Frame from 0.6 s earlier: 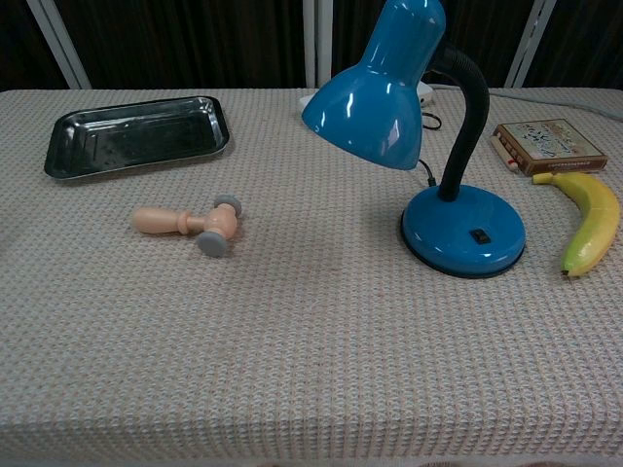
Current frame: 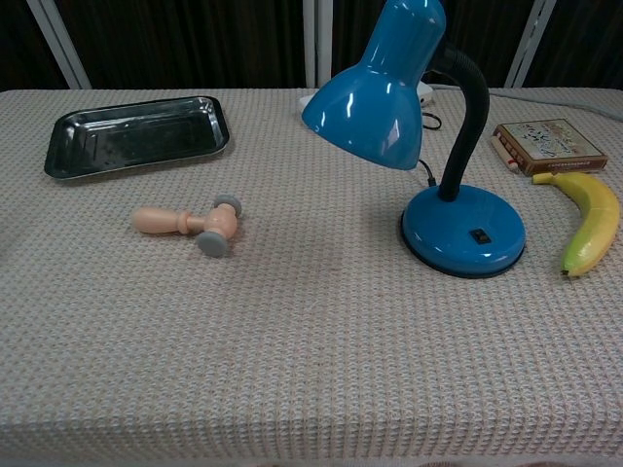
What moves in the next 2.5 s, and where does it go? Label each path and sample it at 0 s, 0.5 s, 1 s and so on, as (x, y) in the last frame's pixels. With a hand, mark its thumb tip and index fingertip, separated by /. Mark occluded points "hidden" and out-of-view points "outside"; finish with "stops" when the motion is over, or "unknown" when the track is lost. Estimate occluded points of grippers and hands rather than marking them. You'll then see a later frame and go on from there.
right robot hand: outside outside (609, 327)/(528, 201) (568, 324)/(494, 222) (558, 332)/(482, 233) (560, 341)/(480, 238)

